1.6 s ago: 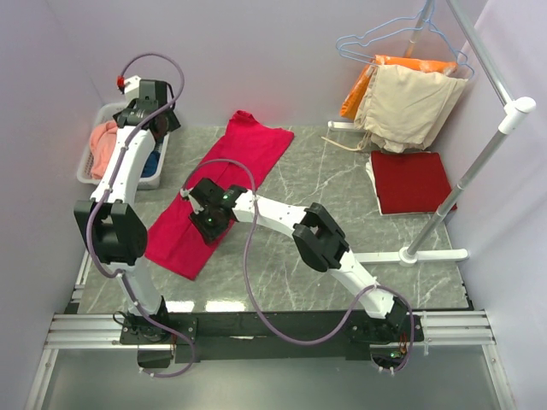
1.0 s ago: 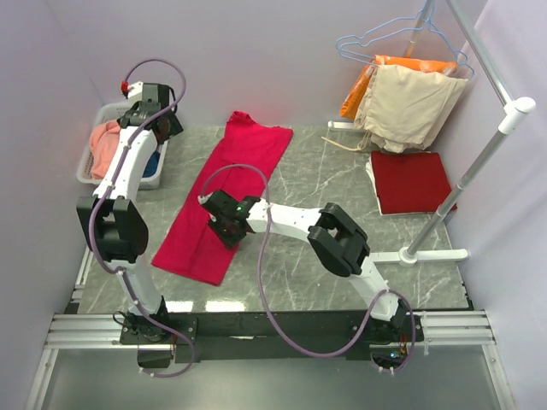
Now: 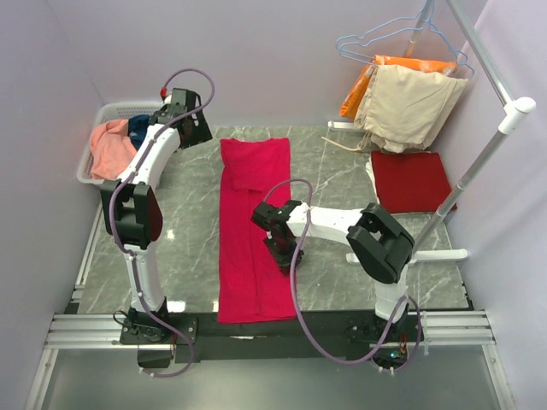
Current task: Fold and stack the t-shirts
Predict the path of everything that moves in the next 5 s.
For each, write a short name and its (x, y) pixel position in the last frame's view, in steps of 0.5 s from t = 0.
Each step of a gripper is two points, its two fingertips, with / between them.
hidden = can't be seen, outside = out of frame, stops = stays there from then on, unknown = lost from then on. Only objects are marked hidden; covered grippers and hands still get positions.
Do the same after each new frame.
bright red t-shirt: (256, 232) (256, 232) (256, 232) (258, 230) (261, 210) (258, 204) stops
robot's left gripper: (178, 150)/(203, 141) (215, 183)/(241, 179) (237, 202)/(263, 198) (245, 205)/(271, 203) (243, 185)/(268, 182) (234, 172)/(258, 170) (226, 230)/(252, 222) (220, 269)/(243, 259) (232, 272)/(249, 262) (234, 274)/(247, 266) (238, 281)/(246, 277)
robot's right gripper: (285, 274)/(290, 271) (275, 227)/(282, 225) (316, 179)/(326, 181) (329, 182)/(338, 184) (329, 176)/(338, 179) (327, 174)/(336, 176) (328, 210)/(336, 212) (309, 243)/(317, 244) (302, 258)/(309, 259) stops

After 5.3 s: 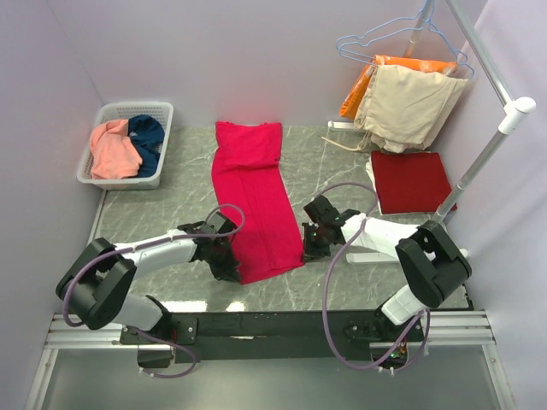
bright red t-shirt: (256, 203) (256, 208) (256, 212) (256, 209) (257, 198) (256, 189) (255, 183) stops
robot's left gripper: (241, 279)/(241, 279) (229, 288)/(229, 288) (223, 296)/(223, 296) (226, 278)/(226, 278) (227, 249)/(227, 249) (233, 209)/(233, 209) (225, 192)/(225, 192) (209, 171)/(227, 164) (206, 217)/(223, 211) (212, 228)/(225, 221) (215, 231)/(226, 225)
robot's right gripper: (302, 260)/(302, 260) (298, 287)/(298, 287) (295, 295)/(295, 295) (288, 271)/(288, 271) (291, 242)/(291, 242) (290, 207)/(290, 207) (286, 185)/(286, 185) (288, 171)/(293, 172) (299, 206)/(305, 207) (290, 217)/(296, 218) (289, 222)/(295, 223)

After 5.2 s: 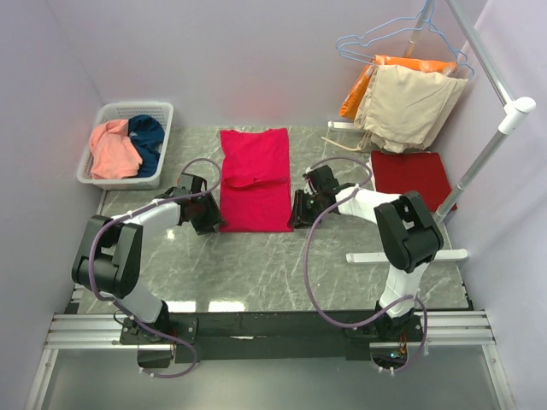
bright red t-shirt: (255, 181) (255, 181) (257, 184) (260, 190) (263, 198) (263, 196) (263, 195) stops
robot's left gripper: (215, 230)/(226, 223) (221, 226)/(226, 223) (224, 226)/(224, 226) (218, 219)/(218, 219) (213, 224)/(213, 224) (223, 190)/(223, 190) (233, 167)/(233, 167) (226, 156)/(243, 150) (207, 165)/(228, 155) (209, 201)/(230, 191) (219, 206)/(237, 193)
robot's right gripper: (289, 224)/(294, 226) (287, 226)/(291, 227) (288, 232)/(288, 232) (294, 221)/(294, 221) (300, 231)/(300, 231) (297, 213)/(297, 213) (295, 189)/(295, 189) (289, 166)/(291, 166) (300, 161)/(307, 163) (304, 196)/(311, 198) (295, 200)/(300, 202)

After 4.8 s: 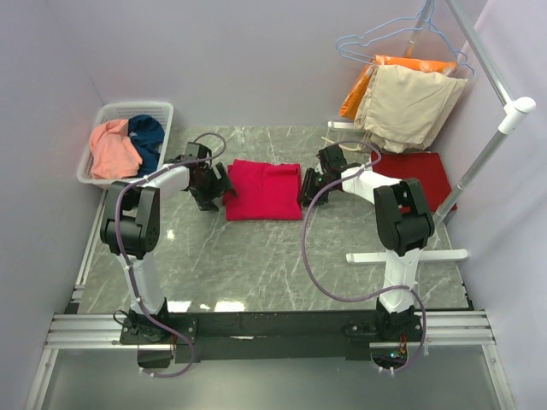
bright red t-shirt: (263, 190) (263, 190) (263, 190) (263, 190) (263, 190) (262, 190) (267, 191) (288, 191) (324, 188) (354, 180) (380, 173)
robot's left gripper: (219, 208)/(238, 196) (218, 199)/(237, 187) (221, 195)/(238, 182) (224, 194)/(241, 182) (224, 195)/(241, 182) (224, 195)/(241, 183) (228, 197)/(245, 185) (226, 200)/(243, 189) stops
robot's right gripper: (297, 202)/(302, 204) (295, 198)/(307, 202) (297, 192)/(311, 197) (294, 180)/(309, 184) (291, 190)/(304, 194) (287, 195)/(287, 195) (292, 195)/(292, 195) (318, 191)/(318, 191) (355, 188)/(355, 188) (380, 171)/(380, 171) (403, 152)/(403, 152)

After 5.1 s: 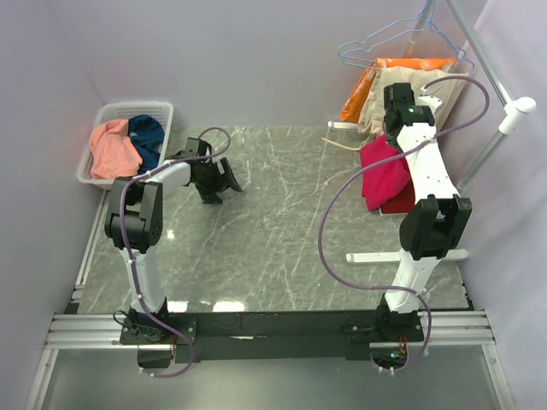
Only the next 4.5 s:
bright red t-shirt: (386, 172) (392, 172) (401, 176) (411, 176) stops
robot's left gripper: (223, 202)/(241, 191) (223, 202)/(241, 191) (222, 202)/(241, 191) (222, 202)/(241, 192) (221, 203)/(240, 193) (221, 203)/(240, 193) (221, 203)/(240, 193) (212, 200)/(233, 190) (199, 188)/(224, 178) (201, 188)/(228, 181)
robot's right gripper: (406, 150)/(406, 150) (415, 153)/(415, 153) (429, 171)/(429, 171) (446, 166)/(446, 166) (438, 171)/(438, 171) (437, 162)/(443, 167) (414, 147)/(421, 152) (358, 177)/(369, 180) (331, 179)/(344, 181) (306, 182)/(318, 184)

